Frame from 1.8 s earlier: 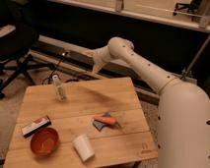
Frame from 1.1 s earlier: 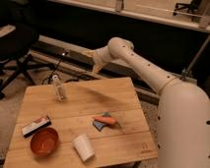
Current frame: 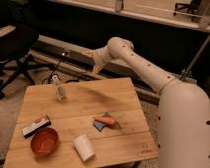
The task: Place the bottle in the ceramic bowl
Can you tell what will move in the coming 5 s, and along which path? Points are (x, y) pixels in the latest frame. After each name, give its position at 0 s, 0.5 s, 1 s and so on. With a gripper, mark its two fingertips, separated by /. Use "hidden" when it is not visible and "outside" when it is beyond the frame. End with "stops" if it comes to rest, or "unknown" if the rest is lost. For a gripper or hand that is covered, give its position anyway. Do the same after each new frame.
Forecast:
robot's right gripper: (89, 73)/(80, 53) (89, 73)/(80, 53) (84, 73)/(73, 54) (74, 74)/(59, 57) (70, 74)/(51, 60) (68, 72)/(45, 64) (62, 75)/(36, 71) (59, 74)/(34, 70) (61, 77)/(37, 74) (62, 79)/(39, 76) (60, 80)/(44, 78)

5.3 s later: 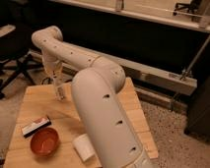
clear plastic bottle: (59, 88) (59, 87) (59, 86) (58, 89) (53, 107) (44, 120) (34, 128) (35, 130) (38, 127) (43, 125) (48, 127)
robot's right gripper: (58, 79)/(47, 78) (57, 79)/(47, 78) (60, 73)/(49, 71) (60, 78)/(48, 77) (57, 94)/(43, 97) (44, 107)/(28, 113) (35, 114)/(19, 120) (37, 117)/(22, 122) (39, 114)/(24, 119) (46, 113)/(32, 118) (48, 115)/(35, 120)

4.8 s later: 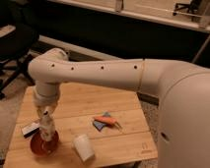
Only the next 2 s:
clear plastic bottle: (47, 126) (48, 128) (48, 129) (49, 131) (47, 137)
robot's right gripper: (48, 114)/(35, 119) (49, 116)/(35, 121) (49, 117)/(35, 123) (56, 114)/(28, 127) (55, 113)/(26, 126)

